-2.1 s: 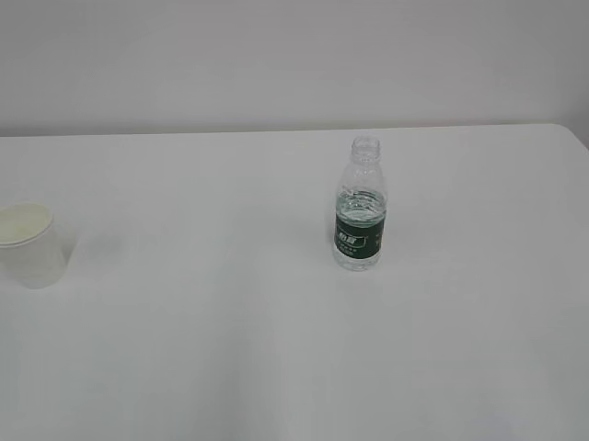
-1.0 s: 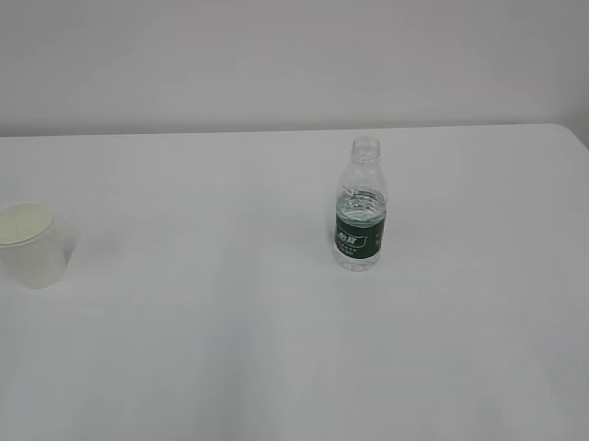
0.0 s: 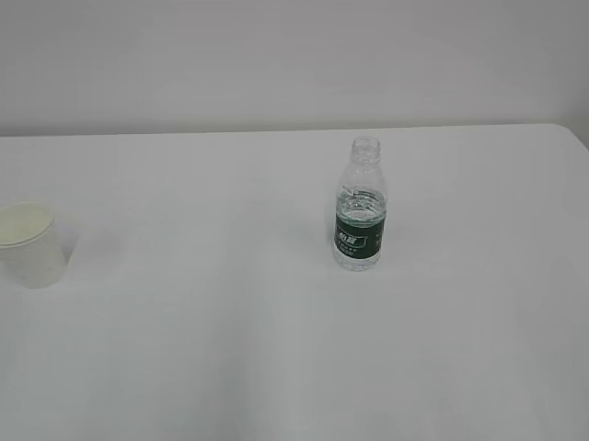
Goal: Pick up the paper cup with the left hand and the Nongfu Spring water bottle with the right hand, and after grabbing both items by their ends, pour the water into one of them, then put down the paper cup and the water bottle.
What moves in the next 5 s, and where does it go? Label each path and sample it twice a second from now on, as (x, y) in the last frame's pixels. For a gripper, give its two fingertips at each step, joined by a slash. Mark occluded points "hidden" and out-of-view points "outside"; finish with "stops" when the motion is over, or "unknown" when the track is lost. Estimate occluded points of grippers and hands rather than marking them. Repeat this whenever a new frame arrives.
robot's left gripper: outside outside outside outside outside outside outside outside/(9, 298) outside/(31, 321) outside/(31, 337) outside/(29, 335)
robot's right gripper: outside outside outside outside (579, 101)/outside (533, 181)/(586, 167) (531, 246)/(581, 231) (494, 316)/(537, 297) (489, 308)/(532, 289) (479, 286)/(521, 267) (443, 288)/(479, 266)

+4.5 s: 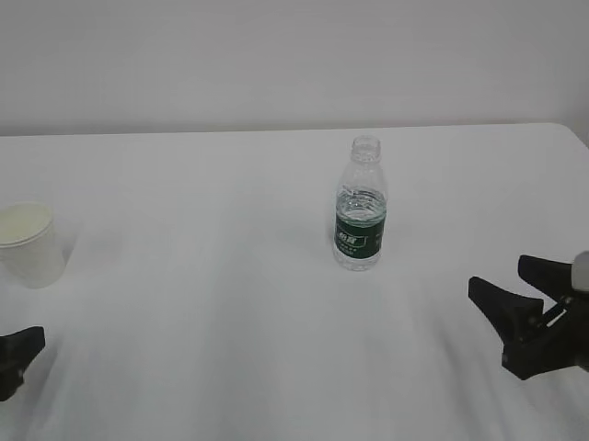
robot's right gripper: (478, 286)/(520, 266) (442, 288)/(479, 266) (430, 279)/(475, 243) (412, 278)/(453, 245) (389, 274)/(426, 245) (374, 262)/(408, 235) (367, 249)/(399, 222) (345, 250)/(375, 222) (327, 248)/(357, 219) (323, 233)/(353, 206) (320, 233)/(345, 210)

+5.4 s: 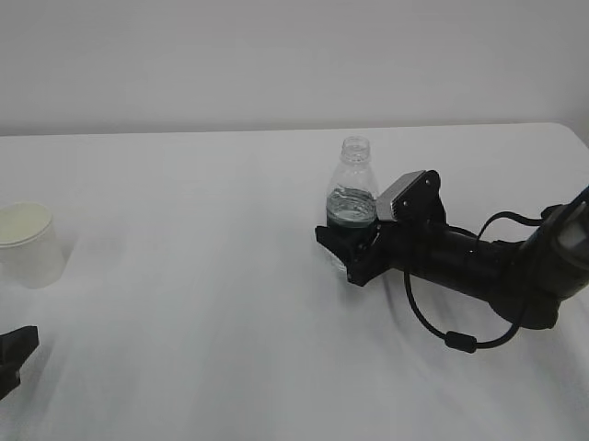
clear water bottle with green label: (352, 208) (351, 207) (351, 194) (368, 192) (410, 177) (426, 167) stops
robot's left gripper: outside/(24, 335) outside/(24, 335) outside/(24, 335) outside/(24, 335) outside/(24, 335) outside/(35, 294) (6, 290)/(49, 290) (9, 269)/(52, 271) outside/(40, 261) outside/(42, 271) outside/(40, 260)
robot's right gripper: (321, 232)/(344, 211) (322, 231)/(344, 212) (323, 219)/(345, 199) (341, 214)/(363, 195) (382, 199)/(407, 183) (392, 189)/(418, 173) (392, 189)/(418, 173) (391, 190)/(417, 174) (387, 191)/(413, 175) stops

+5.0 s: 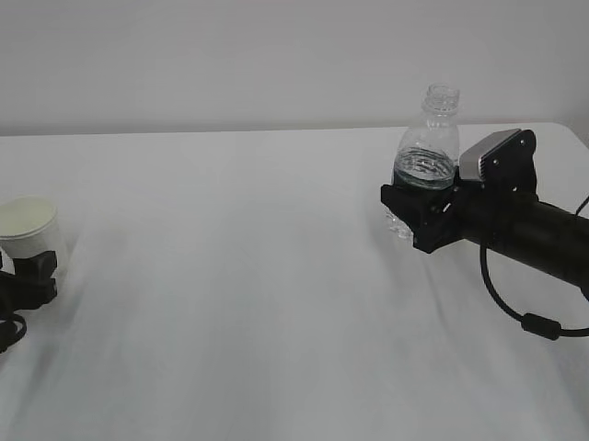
white paper cup: (33, 240) (34, 240) (35, 239) (35, 238) (41, 236) (50, 230) (79, 218) (116, 235) (142, 257) (160, 261) (208, 266)
clear water bottle with green label: (423, 167) (423, 168) (421, 169) (421, 169) (421, 169) (421, 169) (420, 171) (415, 179) (408, 189) (403, 195) (400, 199)
robot's left gripper: outside/(40, 260) outside/(55, 263) (1, 249)/(57, 245) (1, 246)/(51, 242) (7, 245)/(49, 242) (23, 229)/(64, 229) (65, 221)/(101, 226) (106, 233)/(137, 245) (139, 254)/(162, 275) (151, 248)/(172, 273) (207, 258)/(228, 285)
robot's right gripper: (387, 191)/(412, 174) (386, 191)/(411, 174) (385, 193)/(410, 175) (385, 193)/(410, 175) (385, 193)/(410, 175) (385, 193)/(410, 176) (384, 195)/(409, 176) (379, 203)/(403, 183) (374, 212)/(395, 190) (368, 223)/(388, 199) (367, 228)/(385, 202)

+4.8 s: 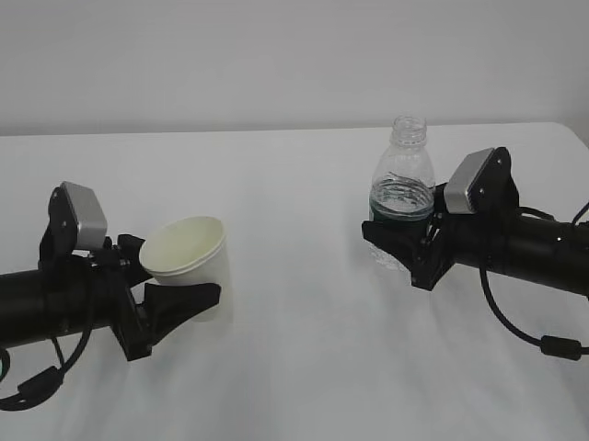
white paper cup: (190, 268) (234, 262) (277, 267) (283, 278) (290, 289) (308, 309) (317, 316) (318, 314) (316, 308) (315, 305) (314, 302)
clear water bottle with green label: (401, 198) (398, 202) (396, 205) (394, 203) (392, 199) (368, 204) (355, 199) (353, 196) (355, 192) stops
robot's left gripper: (189, 256)/(209, 283) (224, 253)/(245, 283) (272, 250)/(292, 284) (276, 273)/(295, 308) (282, 271)/(299, 308) (302, 288)/(317, 329) (311, 295)/(326, 337) (311, 294)/(327, 336) (309, 287)/(326, 327) (307, 284)/(325, 321) (306, 281)/(324, 318)
robot's right gripper: (368, 225)/(387, 200) (365, 233)/(382, 206) (363, 237)/(380, 209) (362, 235)/(379, 208) (359, 233)/(374, 205) (336, 238)/(349, 207) (324, 228)/(336, 194) (327, 229)/(336, 190) (331, 216)/(341, 176) (333, 211)/(342, 170) (332, 205)/(340, 163)

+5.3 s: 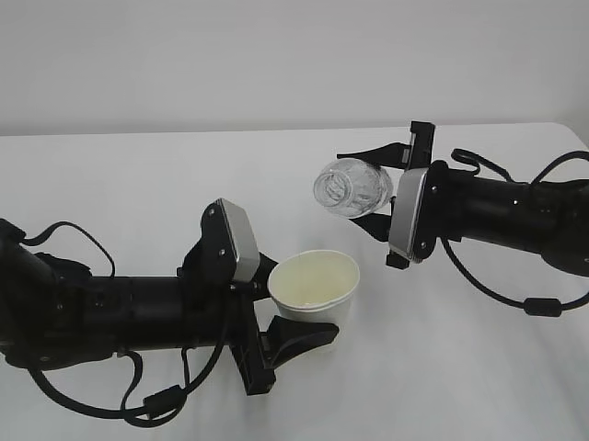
robot's right gripper: (334, 201)/(342, 159) (338, 192)/(345, 151) (339, 191)/(345, 150) (342, 183)/(348, 143) (342, 178)/(347, 139) (343, 178)/(346, 139) stops

